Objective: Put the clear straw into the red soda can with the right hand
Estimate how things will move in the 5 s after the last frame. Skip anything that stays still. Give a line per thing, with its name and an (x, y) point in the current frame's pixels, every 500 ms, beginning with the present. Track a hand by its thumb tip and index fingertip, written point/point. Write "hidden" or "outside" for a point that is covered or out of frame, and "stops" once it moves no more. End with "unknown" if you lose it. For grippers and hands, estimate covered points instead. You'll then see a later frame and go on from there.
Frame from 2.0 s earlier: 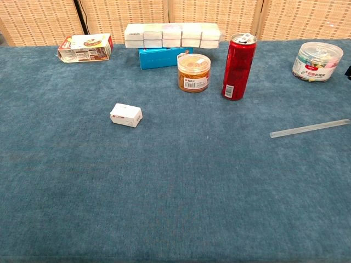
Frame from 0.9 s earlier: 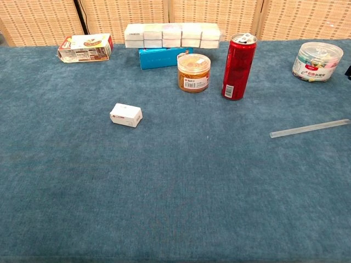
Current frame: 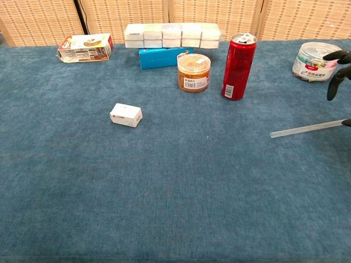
clear straw: (311, 128) (311, 128) (311, 128) (311, 128) (311, 128) (311, 128) (310, 128) (309, 128) (320, 107) (319, 54) (306, 7)
right robot hand: (343, 123)/(330, 99) (318, 128)/(308, 111) (301, 130)/(293, 118) (290, 133)/(283, 123) (287, 135)/(282, 127) (286, 136)/(283, 129) (284, 137)/(282, 129) (284, 135)/(282, 128) (293, 111)/(291, 102) (299, 45)/(298, 36) outside

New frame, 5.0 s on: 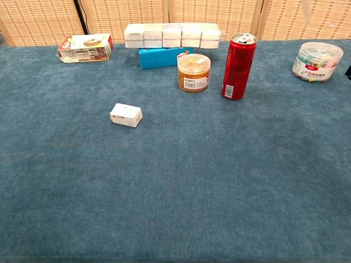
clear straw: (305, 4) (276, 2) (244, 2) (230, 3) (234, 4) (236, 4) (237, 4) (243, 3) (242, 4) (240, 4) (239, 5)

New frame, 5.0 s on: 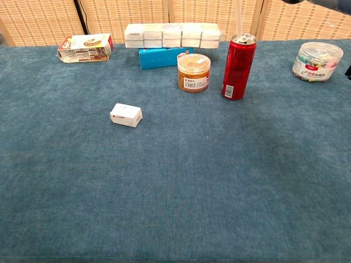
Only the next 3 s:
clear straw: (239, 5) (239, 8) (239, 15) (236, 30) (239, 49) (238, 57) (237, 58)
right robot hand: outside outside outside (230, 20)/(231, 14) (233, 19)/(225, 14) (240, 6)/(231, 3) (272, 29)/(275, 0)

